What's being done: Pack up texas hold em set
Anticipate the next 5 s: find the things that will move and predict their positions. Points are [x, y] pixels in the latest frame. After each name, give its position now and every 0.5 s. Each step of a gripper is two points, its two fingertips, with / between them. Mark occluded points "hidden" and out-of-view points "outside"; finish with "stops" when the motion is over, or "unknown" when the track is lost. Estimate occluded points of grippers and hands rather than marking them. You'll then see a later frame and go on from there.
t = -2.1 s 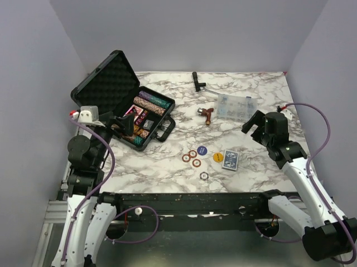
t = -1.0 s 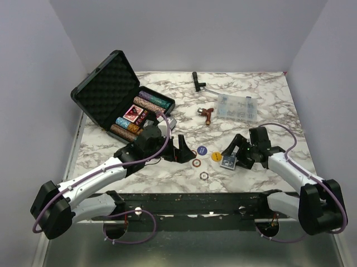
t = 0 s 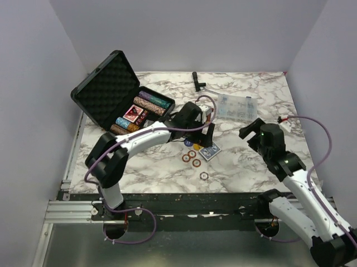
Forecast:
blue card deck: [210, 151] [210, 151] [210, 151] [207, 149] [191, 142] [147, 121] [146, 118] [147, 119] [148, 121] stops
robot's left gripper: [196, 139]/[212, 145] [203, 145]/[217, 156] [203, 145]/[216, 157] [207, 147]/[215, 156] [190, 134]/[199, 143] [142, 114]/[153, 119] [143, 112]/[154, 118] [145, 117]/[155, 122] [143, 116]/[156, 123] [142, 116]/[155, 122] [141, 129]/[151, 126]
robot's right gripper: [241, 129]/[255, 141] [254, 128]/[267, 140] [251, 130]/[265, 141] [250, 131]/[264, 142] [250, 132]/[263, 143] [245, 132]/[259, 142] [241, 131]/[256, 141] [239, 131]/[254, 141] [239, 131]/[253, 141] [237, 132]/[252, 142] [236, 131]/[250, 140]

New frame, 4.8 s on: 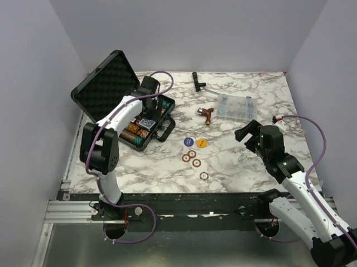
robot's left gripper: [141, 119]/[155, 121] [143, 132]/[149, 129] [145, 125]/[151, 122] [145, 126]/[150, 123] [145, 127]/[150, 123] [143, 127]/[152, 120] [143, 124]/[150, 119] [142, 124]/[151, 118] [147, 123]/[154, 118] [142, 113]/[155, 104] [171, 141]/[188, 141]
robot's right gripper: [237, 131]/[251, 141] [236, 130]/[250, 140] [236, 131]/[250, 140] [236, 130]/[250, 140] [237, 131]/[251, 140] [237, 131]/[251, 140] [236, 131]/[250, 141] [229, 132]/[243, 140] [225, 132]/[238, 140] [194, 132]/[207, 137] [205, 133]/[220, 139]

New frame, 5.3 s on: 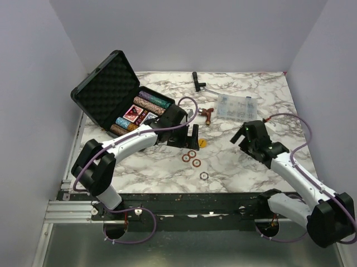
clear dealer button: [246, 160] hidden hidden hidden [217, 147] [217, 147] [217, 147] [217, 147] hidden hidden hidden
robot's left gripper: [183, 147]/[199, 149] [182, 143]/[198, 146] [182, 143]/[198, 146] [181, 143]/[197, 146] [190, 138]/[207, 140] [208, 140]/[225, 142] [208, 144]/[224, 147] [210, 145]/[223, 148] [209, 145]/[222, 150] [208, 146]/[218, 150] [176, 129]/[187, 131]
robot's right gripper: [233, 139]/[249, 150] [242, 150]/[256, 162] [238, 154]/[251, 163] [205, 149]/[219, 154] [238, 140]/[250, 152] [255, 133]/[267, 148] [255, 134]/[267, 148] [252, 135]/[265, 149] [251, 137]/[264, 150] [251, 137]/[263, 150] [246, 137]/[260, 149]

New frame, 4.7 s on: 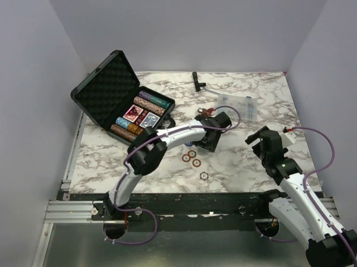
blue blind button: [189, 142] [189, 142] [189, 142] [189, 142] [189, 142] [189, 142] [188, 142] [187, 143] [181, 154] [177, 162] [177, 162]
robot's left gripper: [198, 146]/[207, 150] [157, 119]/[167, 120] [146, 121]/[155, 120] [148, 118]/[157, 116] [144, 118]/[159, 116] [152, 126]/[168, 122] [161, 150]/[177, 149] [165, 150]/[180, 149] [163, 147]/[178, 146] [165, 156]/[182, 154] [172, 159]/[190, 162]
robot's right gripper: [251, 137]/[263, 150] [240, 138]/[254, 149] [235, 138]/[250, 147] [234, 138]/[249, 147] [233, 138]/[248, 147] [217, 145]/[231, 152] [191, 138]/[199, 140] [185, 137]/[192, 139] [173, 150]/[178, 151] [195, 137]/[204, 139] [220, 142]/[235, 146]

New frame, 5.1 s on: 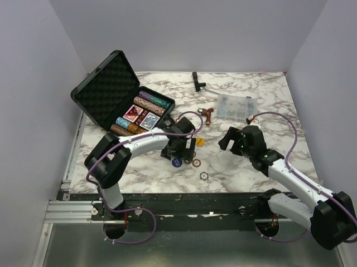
blue blind button: [177, 162] [177, 162] [177, 162] [176, 159] [172, 150] [166, 141] [149, 130] [147, 126] stops
robot's left gripper: [171, 159]/[190, 162] [169, 160]/[185, 164] [170, 160]/[183, 165] [173, 161]/[182, 165] [173, 161]/[180, 164] [160, 134]/[169, 136] [144, 125]/[152, 126] [142, 125]/[150, 126] [142, 126]/[150, 127] [142, 126]/[150, 127] [139, 119]/[155, 121]

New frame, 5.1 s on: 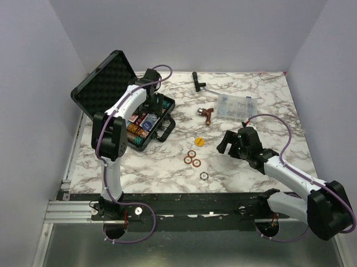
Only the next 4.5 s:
blue card deck: [150, 121] [150, 121] [150, 121] [150, 121] [150, 121] [150, 121] [150, 121] [150, 121] [153, 124] [156, 126]
blue blind button: [147, 126] [147, 126] [147, 126] [147, 126] [147, 126] [147, 126] [147, 126] [147, 126] [150, 128] [153, 131]
clear dealer button: [151, 119] [151, 119] [151, 119] [151, 119] [151, 119] [151, 119] hidden hidden hidden [157, 125]
robot's left gripper: [142, 117]/[157, 118] [144, 118]/[158, 119] [145, 119]/[159, 119] [142, 117]/[159, 112] [136, 109]/[153, 103] [137, 115]/[152, 108] [138, 125]/[153, 118] [136, 125]/[151, 120] [138, 124]/[153, 118] [149, 123]/[158, 116]
robot's right gripper: [218, 147]/[234, 152] [218, 148]/[233, 153] [216, 149]/[231, 153] [183, 130]/[196, 132] [150, 118]/[164, 118] [154, 128]/[165, 129] [151, 131]/[161, 133] [153, 131]/[157, 132] [160, 135]/[164, 136] [163, 136]/[177, 136]

